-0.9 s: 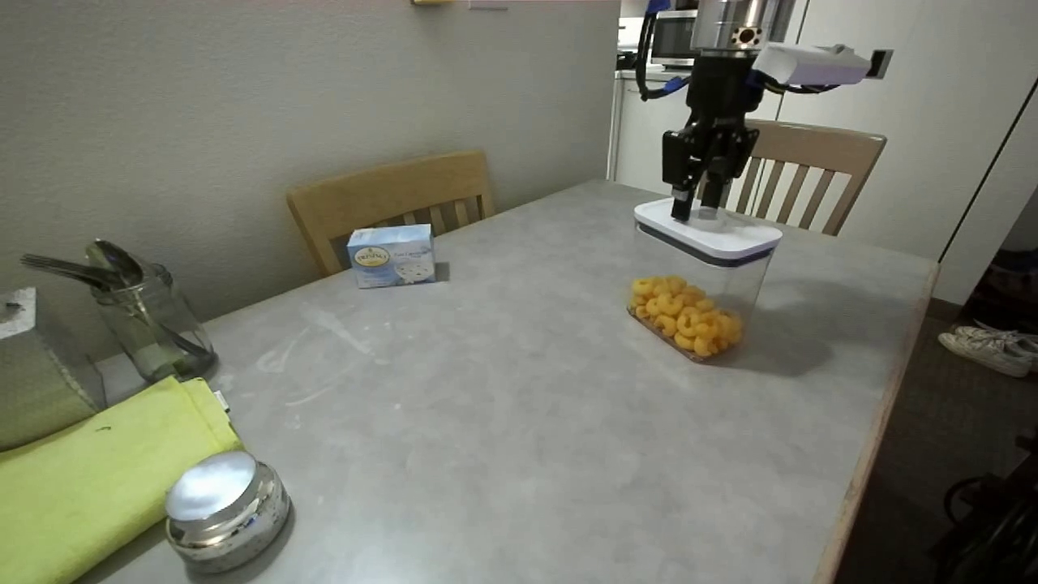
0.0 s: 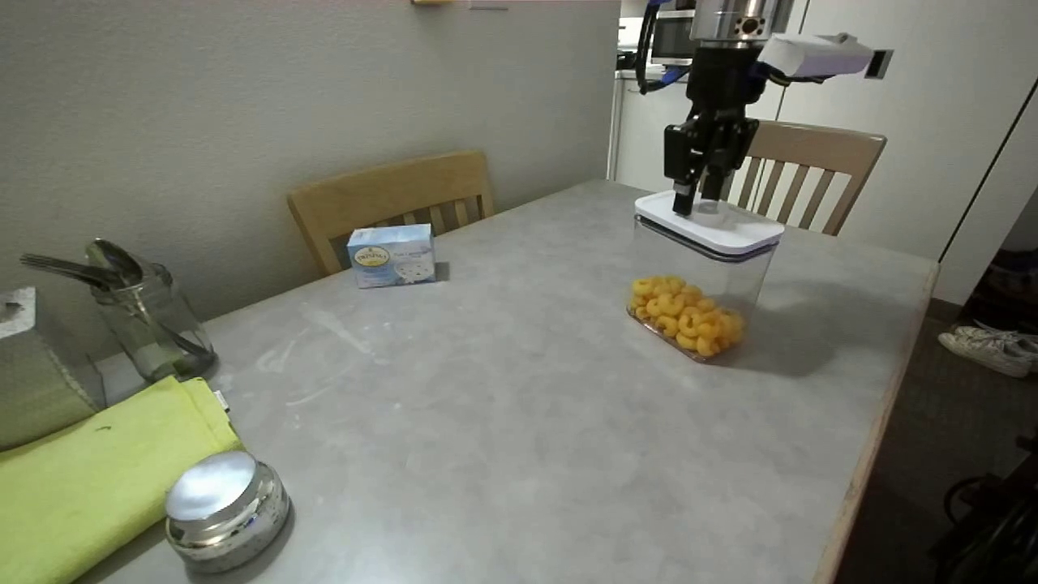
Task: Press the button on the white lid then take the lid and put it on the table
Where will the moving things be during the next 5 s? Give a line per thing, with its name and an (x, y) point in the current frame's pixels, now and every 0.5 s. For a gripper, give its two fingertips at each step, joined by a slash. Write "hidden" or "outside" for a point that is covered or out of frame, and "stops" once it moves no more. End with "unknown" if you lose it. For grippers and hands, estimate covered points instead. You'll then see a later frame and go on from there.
white plastic lid: (709, 225) (704, 183) (684, 194) (656, 233) (626, 275) (597, 317) (585, 330) (575, 342) stops
gripper: (705, 204)/(682, 212) (701, 159)/(680, 170) (677, 165)/(657, 178) (656, 213)/(637, 232) (629, 251)/(609, 272) (592, 285)/(571, 305) (576, 317)/(556, 335) (575, 306)/(545, 332) (584, 280)/(543, 314) (614, 243)/(568, 277) (645, 201)/(587, 227)

